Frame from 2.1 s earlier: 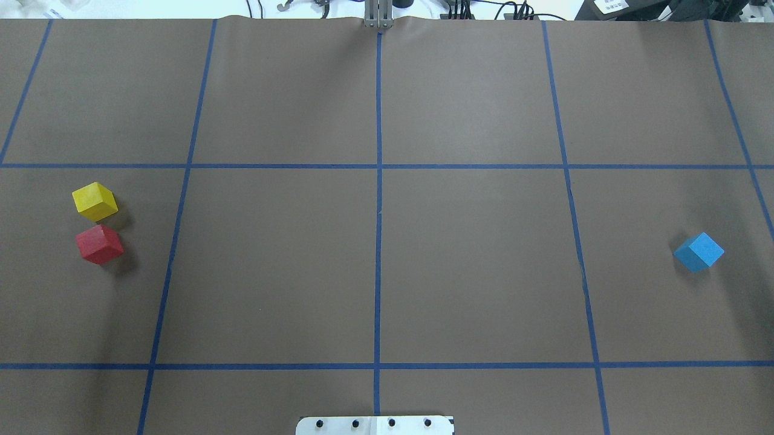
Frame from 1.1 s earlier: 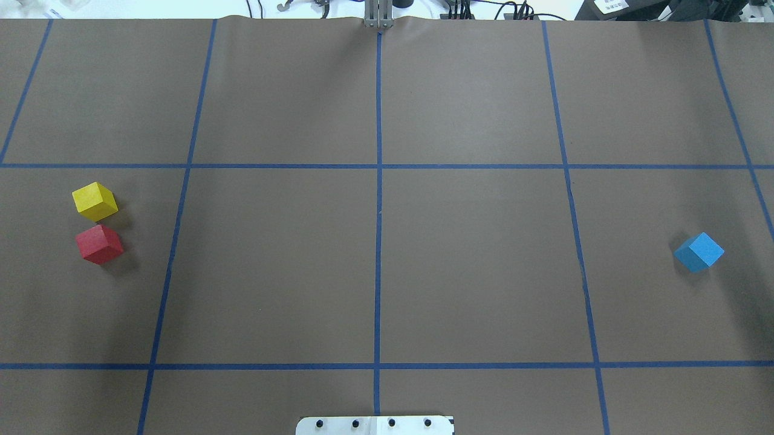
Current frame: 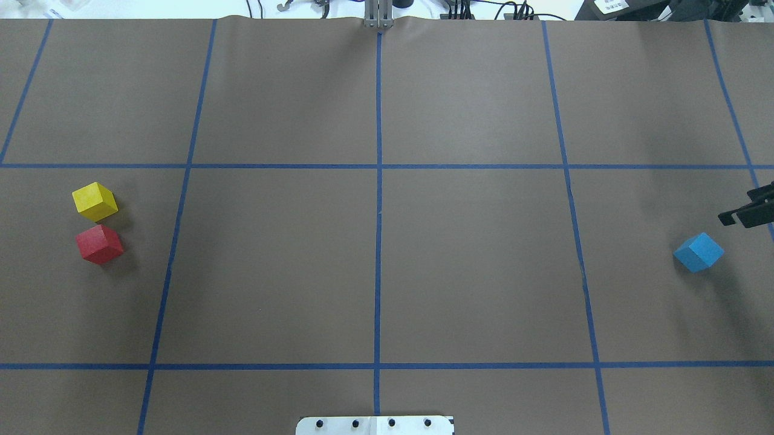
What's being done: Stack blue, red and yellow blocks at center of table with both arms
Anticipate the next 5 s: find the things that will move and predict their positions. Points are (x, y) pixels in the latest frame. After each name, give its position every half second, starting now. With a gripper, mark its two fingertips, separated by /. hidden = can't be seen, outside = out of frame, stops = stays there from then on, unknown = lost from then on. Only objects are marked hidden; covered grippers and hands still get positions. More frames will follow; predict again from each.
blue block: (699, 253) (699, 253) (699, 253) (697, 253) (662, 229) (584, 190) (511, 191) (438, 193) (380, 195) stops
robot's right gripper: (717, 222)/(742, 201) (700, 258)/(725, 237) (693, 271)/(719, 250) (686, 278)/(709, 258) (654, 251)/(668, 239) (569, 211)/(587, 203) (448, 201)/(471, 197) (369, 200)/(393, 199) (364, 209)/(388, 208) (357, 212)/(393, 209) (365, 173)/(410, 170)

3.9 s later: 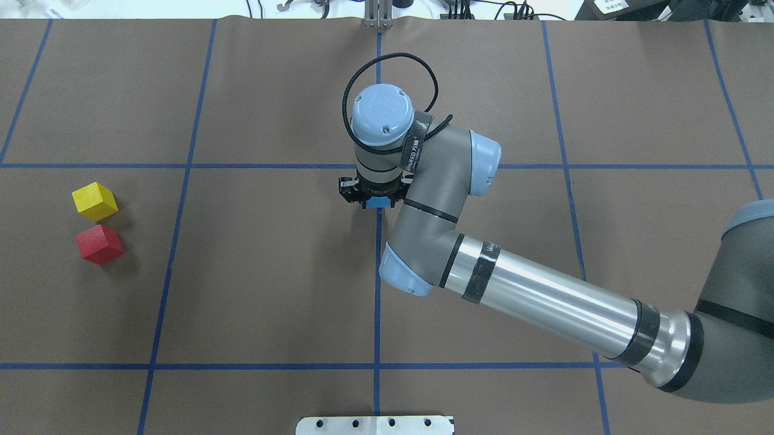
robot's left gripper: outside outside outside outside outside (28, 167)/(71, 176) (60, 211)/(105, 215) (65, 231)/(112, 227) (63, 244)/(111, 237) (69, 250)/(116, 242) (82, 250)/(126, 244)
robot's right gripper: (362, 208)/(386, 207) (362, 212)/(391, 210) (358, 187)/(402, 184) (434, 104)/(478, 98) (585, 52)/(624, 40) (683, 79)/(718, 62) (699, 90)/(734, 72) (701, 91)/(736, 73) (703, 90)/(739, 71) stops

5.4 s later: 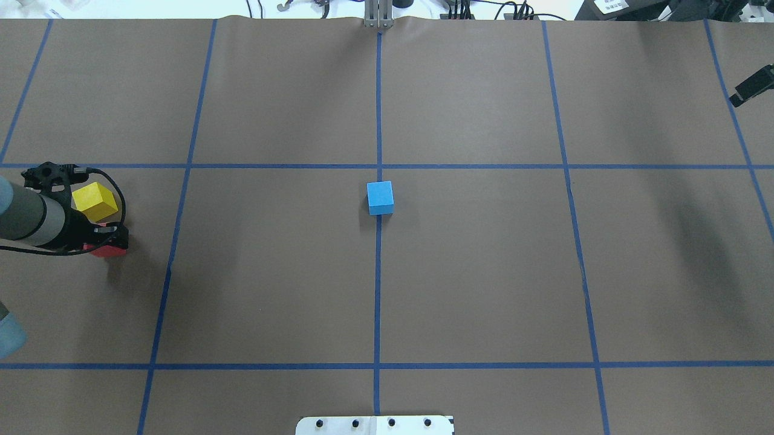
red block: (106, 239) (151, 213) (250, 187) (318, 178) (379, 171) (382, 179) (385, 187) stops
robot's left gripper: (99, 247)/(126, 244) (133, 226)/(161, 226) (242, 191)/(270, 192) (328, 172)/(356, 174) (367, 176)/(394, 177) (368, 183)/(394, 185) (371, 193)/(397, 195) (372, 194)/(398, 196) (368, 196)/(394, 195) (366, 196)/(396, 195) (364, 189)/(403, 187)
robot's right gripper: (727, 110)/(765, 94) outside outside stops

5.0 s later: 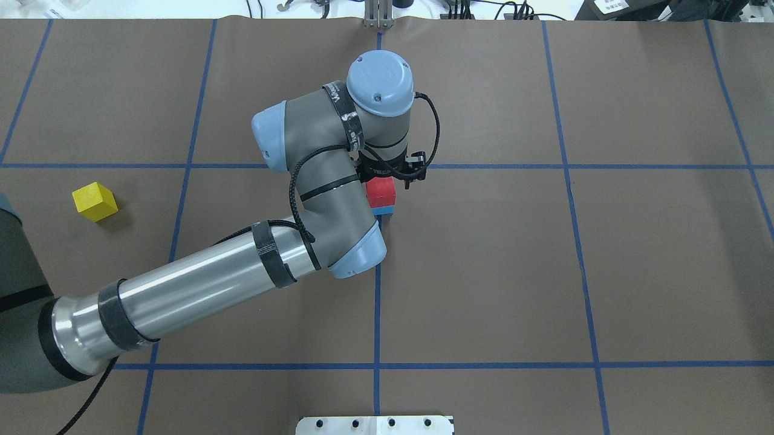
yellow block: (96, 202) (96, 202) (96, 202) (96, 202) (96, 202) (96, 202) (96, 202) (97, 202) (104, 200) (152, 189) (224, 172)
robot's left gripper: (363, 188)/(403, 186) (293, 166)/(343, 169) (149, 158)/(194, 176) (60, 161)/(93, 192) (55, 169)/(78, 204) (67, 169)/(87, 205) (88, 183)/(105, 218) (93, 187)/(110, 220) (102, 195)/(112, 214) (134, 181)/(152, 192) (210, 160)/(233, 161)

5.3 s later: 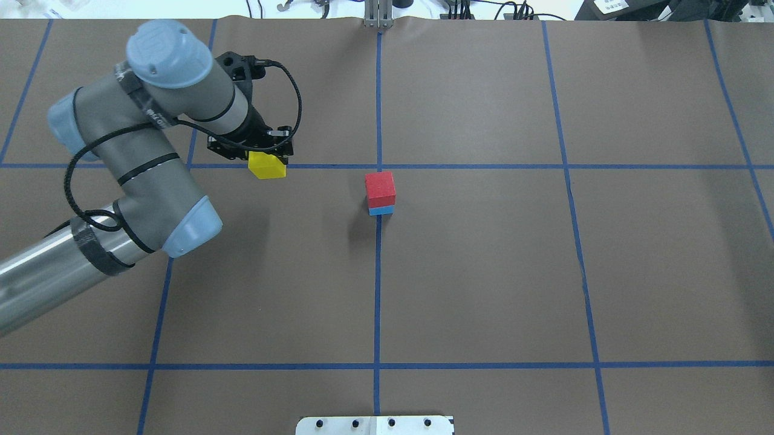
yellow block: (266, 162) (338, 173) (380, 175) (382, 176) (380, 177) stops
robot's left gripper: (258, 162)/(284, 161) (327, 174)/(356, 170) (368, 175)/(396, 172) (366, 176)/(394, 173) (367, 176)/(394, 174) (365, 178)/(391, 177) stops

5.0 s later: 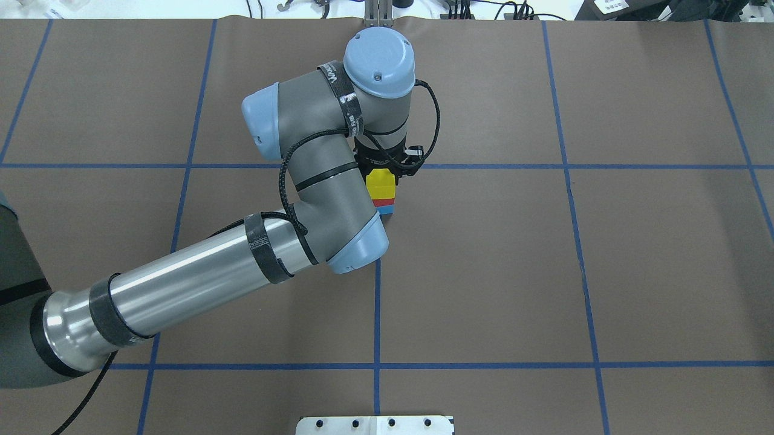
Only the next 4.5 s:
robot's left gripper: (367, 182)/(394, 181) (357, 180)/(404, 179) (351, 172)/(400, 171) (240, 157)/(294, 166) (16, 125)/(71, 145) outside outside outside stops

